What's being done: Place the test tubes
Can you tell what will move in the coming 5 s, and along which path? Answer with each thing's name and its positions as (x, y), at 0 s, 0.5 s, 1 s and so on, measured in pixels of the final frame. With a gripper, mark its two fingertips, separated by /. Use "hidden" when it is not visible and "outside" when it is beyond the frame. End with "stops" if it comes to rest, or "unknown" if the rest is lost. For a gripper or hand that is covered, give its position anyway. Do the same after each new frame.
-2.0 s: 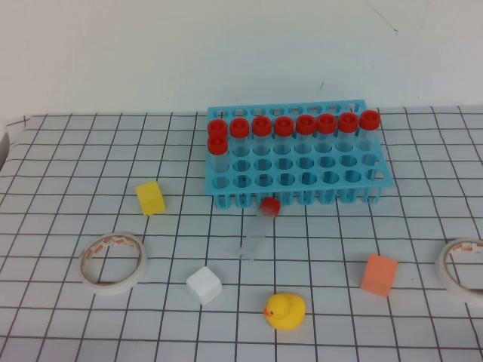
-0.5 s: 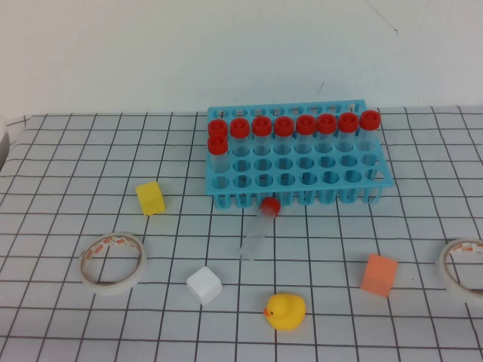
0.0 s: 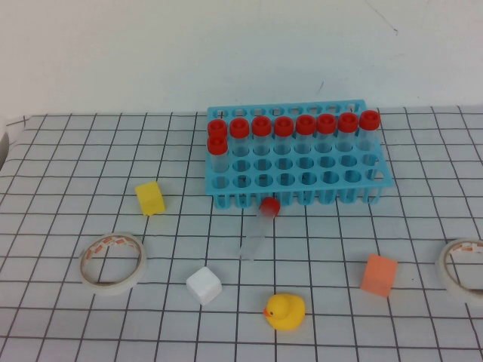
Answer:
clear test tube with red cap: (259, 228) (259, 228) (259, 228) (259, 228) (259, 228) (259, 228) (259, 228) (260, 228) (262, 228) (263, 228) (254, 207)
right gripper: outside outside outside outside (297, 240)/(315, 251) (279, 240)/(305, 247) (250, 240)/(289, 241) (244, 245)/(283, 242) (245, 251)/(280, 245) (246, 258)/(277, 248) (248, 235)/(272, 224)

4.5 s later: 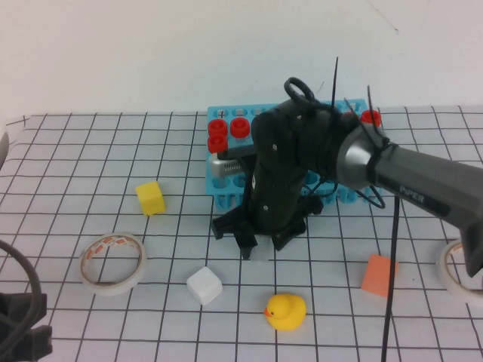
clear test tube with red cap: (263, 228) (254, 207) (245, 185) (274, 122) (312, 50) (286, 99) (249, 152) (215, 184) (197, 188) (184, 183) (171, 178)
left gripper: outside outside outside outside outside (158, 158)/(168, 164) (176, 154)/(208, 171) (183, 146)/(230, 170) (174, 139)/(220, 163) (164, 131)/(209, 159) (153, 124)/(198, 155)
right gripper: (246, 258)/(277, 248) (248, 235)/(272, 224) (249, 212)/(267, 200) (275, 157)/(295, 141) (306, 94)/(332, 73) (274, 144)/(303, 119) (240, 196)/(267, 168) (210, 227)/(235, 196) outside outside outside

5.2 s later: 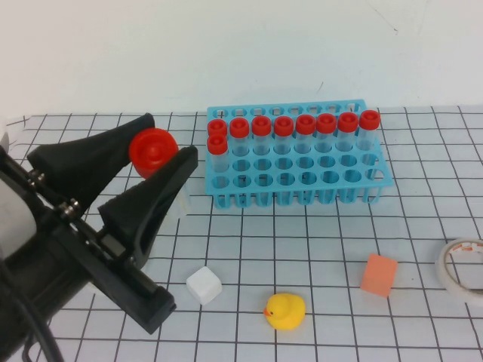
clear test tube with red cap: (165, 176) (170, 182) (174, 188) (156, 169) (159, 170) (188, 159) (227, 134) (240, 132) (240, 139) (244, 139) (244, 139)
left gripper: (149, 121)/(193, 153) (156, 128)/(198, 163) (163, 136)/(204, 172) (144, 116)/(187, 150) (140, 118)/(180, 138) (167, 115)/(203, 123) (212, 102)/(245, 106) (227, 107)/(256, 110) (227, 114)/(254, 117) (231, 113)/(258, 117) (232, 113)/(259, 117)

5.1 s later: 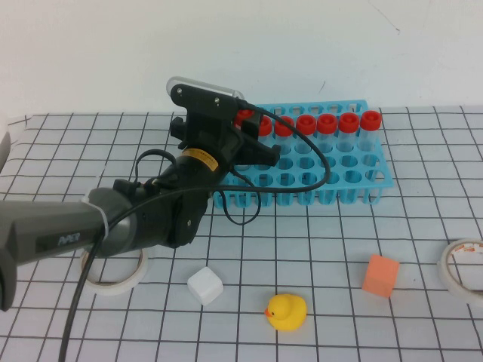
clear test tube with red cap: (244, 139) (244, 140) (242, 146) (241, 158) stops
left gripper: (232, 113)/(259, 117) (231, 115)/(258, 119) (226, 121)/(261, 125) (211, 47)/(244, 51) outside outside (33, 263)/(45, 269) (66, 305)/(75, 312) outside outside outside

